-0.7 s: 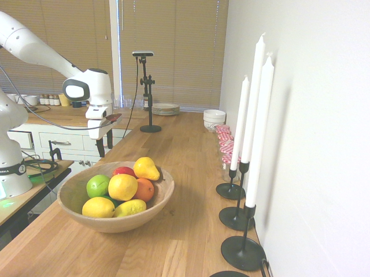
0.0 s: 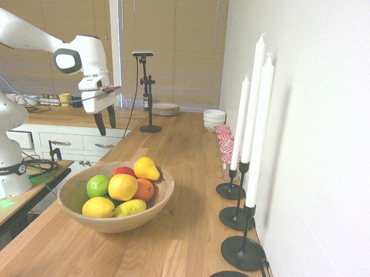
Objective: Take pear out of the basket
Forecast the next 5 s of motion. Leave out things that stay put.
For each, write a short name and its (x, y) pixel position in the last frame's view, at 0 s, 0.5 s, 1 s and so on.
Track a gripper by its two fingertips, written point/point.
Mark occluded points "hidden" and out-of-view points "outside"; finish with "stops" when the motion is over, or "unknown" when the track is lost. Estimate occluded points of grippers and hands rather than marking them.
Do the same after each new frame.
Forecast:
round yellow fruit: (123, 188) (123, 188) (123, 188) (123, 188) (127, 169) (132, 146) (137, 122) (141, 107) (142, 118) (142, 136) (142, 153)
robot gripper with black fingers: (103, 135)/(114, 128) (107, 153)/(123, 143) (114, 170)/(133, 157) (114, 190)/(134, 176) (119, 176)/(136, 162) (126, 153)/(140, 140) (133, 130)/(144, 118) (140, 112)/(145, 103) (141, 123)/(146, 115) (141, 141)/(146, 133) (140, 159)/(146, 150)

